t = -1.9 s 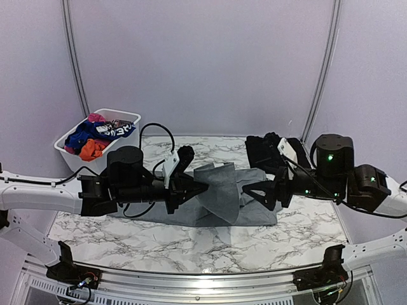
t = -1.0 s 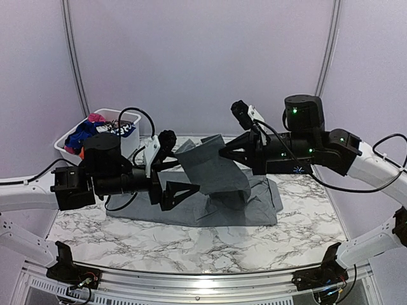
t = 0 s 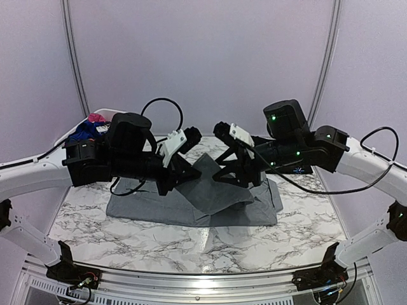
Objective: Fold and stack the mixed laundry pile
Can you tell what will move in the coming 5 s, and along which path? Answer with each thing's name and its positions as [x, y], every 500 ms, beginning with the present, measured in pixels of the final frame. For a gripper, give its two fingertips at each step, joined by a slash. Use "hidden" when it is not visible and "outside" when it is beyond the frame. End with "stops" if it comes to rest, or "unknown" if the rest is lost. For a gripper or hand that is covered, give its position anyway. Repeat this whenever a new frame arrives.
gray button-up shirt: [198, 194] [196, 189] [198, 184] [199, 184] [199, 184] [198, 184] [198, 185] [200, 186] [199, 188] [198, 192] [199, 197]
robot's left gripper: [199, 174]/[199, 174] [186, 129]/[186, 129] [193, 114]/[193, 114] [196, 118]/[196, 118] [196, 121]/[196, 121] [182, 106]/[182, 106] [188, 135]/[188, 135] [199, 126]/[200, 126] [204, 131]/[205, 132] [194, 146]/[194, 146] [171, 179]/[171, 179]
robot's right gripper: [214, 177]/[218, 163] [236, 162]/[243, 156] [233, 196]/[238, 194] [244, 202]/[250, 200] [259, 189]/[267, 189] [239, 182]/[244, 182] [240, 189]/[246, 189] [263, 178]/[271, 179] [271, 208]/[273, 208] [272, 213]/[272, 213] [273, 214]/[273, 214]

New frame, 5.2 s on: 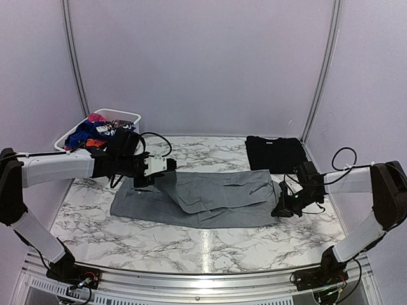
robot's left gripper: [163, 175]/[163, 175] [153, 160]/[154, 180] [140, 134]/[158, 151] [171, 160]/[194, 166] [150, 184]/[171, 197] [123, 194]/[145, 197] [138, 200]/[151, 199] [145, 196]/[150, 195] [150, 182]/[150, 182] [163, 180]/[163, 180] [163, 182]/[163, 182]
robot's right gripper: [273, 214]/[273, 214] [273, 214]/[273, 214] [274, 193]/[280, 196] [248, 186]/[252, 187] [245, 201]/[248, 202] [247, 199]/[249, 200] [250, 199]/[253, 200] [254, 197]/[257, 198] [257, 194]/[260, 195] [247, 181]/[252, 183] [204, 179]/[210, 177]

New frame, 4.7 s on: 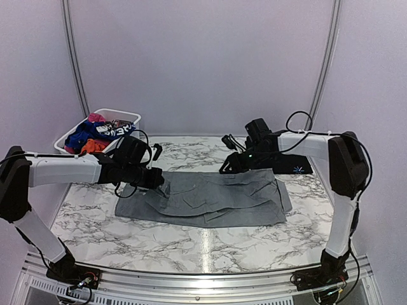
gray button-up shirt: [203, 198] [203, 198] [203, 198] [203, 198] [203, 198] [203, 198] [203, 198] [194, 206] [180, 217] [169, 212] [164, 205]
robot's left gripper: [163, 181]/[163, 181] [163, 182]/[163, 182] [163, 182]/[163, 182] [164, 183]/[164, 183] [159, 179]/[159, 179] [146, 179]/[146, 179] [141, 167]/[157, 173] [151, 192]/[160, 196] [128, 227]/[142, 229] [111, 193]/[136, 189] [118, 198]/[143, 200]
robot's right gripper: [220, 172]/[226, 172] [204, 185]/[209, 183] [205, 183]/[209, 180] [206, 184]/[206, 184] [214, 176]/[214, 176] [208, 178]/[212, 177] [229, 174]/[236, 173] [242, 204]/[249, 203] [247, 203]/[253, 203] [229, 196]/[233, 196] [227, 155]/[233, 154]

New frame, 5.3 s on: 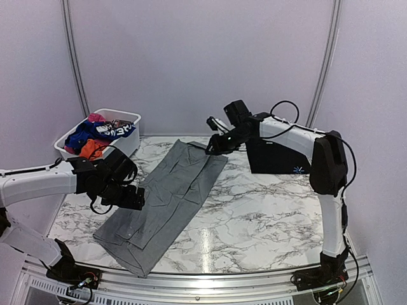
gray button-up shirt: [164, 205] [164, 205] [180, 201] [195, 197] [211, 193] [213, 199] [213, 200] [213, 200] [213, 203] [213, 209] [211, 196]
robot's left gripper: [119, 200]/[144, 203] [119, 198]/[144, 199] [129, 200]/[154, 203] [162, 201]/[180, 204] [174, 225]/[179, 227] [168, 239]/[181, 244] [163, 248]/[177, 246] [181, 249]/[188, 247] [186, 252]/[187, 252] [190, 266]/[190, 266] [190, 219]/[190, 219]
robot's right gripper: [206, 154]/[211, 153] [189, 201]/[194, 200] [232, 177]/[237, 177] [222, 185]/[226, 185] [223, 215]/[227, 215] [232, 215]/[239, 215] [255, 247]/[261, 248] [247, 245]/[251, 246] [249, 248]/[250, 248] [256, 244]/[256, 244] [248, 207]/[248, 207]

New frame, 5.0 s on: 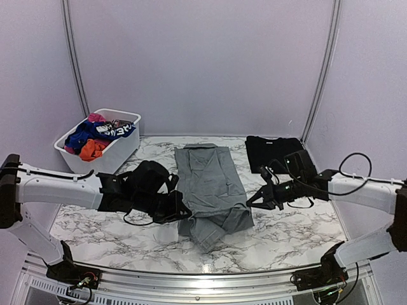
gray button-up shirt: [211, 194] [212, 184] [212, 182] [211, 180] [211, 180] [211, 180] [211, 180] [212, 181] [206, 191] stops
robot's left gripper: [191, 215]/[191, 215] [194, 183]/[194, 183] [188, 184]/[188, 184] [182, 182]/[190, 176] [165, 173]/[178, 164] [186, 200]/[195, 197] [197, 170]/[205, 165] [197, 192]/[205, 189] [175, 190]/[194, 186] [177, 199]/[193, 189] [190, 225]/[206, 218]
robot's right gripper: [247, 203]/[247, 203] [235, 173]/[235, 173] [237, 171]/[237, 172] [235, 167]/[240, 171] [242, 160]/[246, 163] [231, 178]/[235, 180] [231, 170]/[234, 171] [226, 190]/[229, 191] [228, 192]/[236, 193] [213, 189]/[221, 200] [199, 215]/[209, 226]

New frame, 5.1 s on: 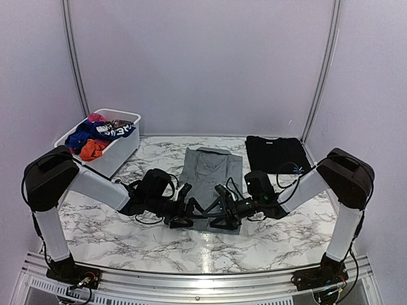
robot's left gripper: [193, 225]/[207, 218] [199, 212]/[212, 203] [198, 220]/[212, 212] [198, 210]/[211, 207] [190, 211]/[204, 212] [189, 216]/[200, 218] [181, 211]/[196, 217] [184, 212]/[195, 231] [194, 227]/[198, 245] [203, 224]/[204, 232] [202, 224]/[202, 224]
robot's right gripper: [204, 217]/[212, 227] [211, 206]/[218, 214] [218, 214]/[224, 220] [232, 181]/[235, 182] [235, 191]/[242, 192] [238, 190]/[238, 190] [236, 193]/[241, 192] [217, 177]/[222, 176] [210, 203]/[213, 203] [207, 204]/[209, 203] [204, 202]/[208, 201]

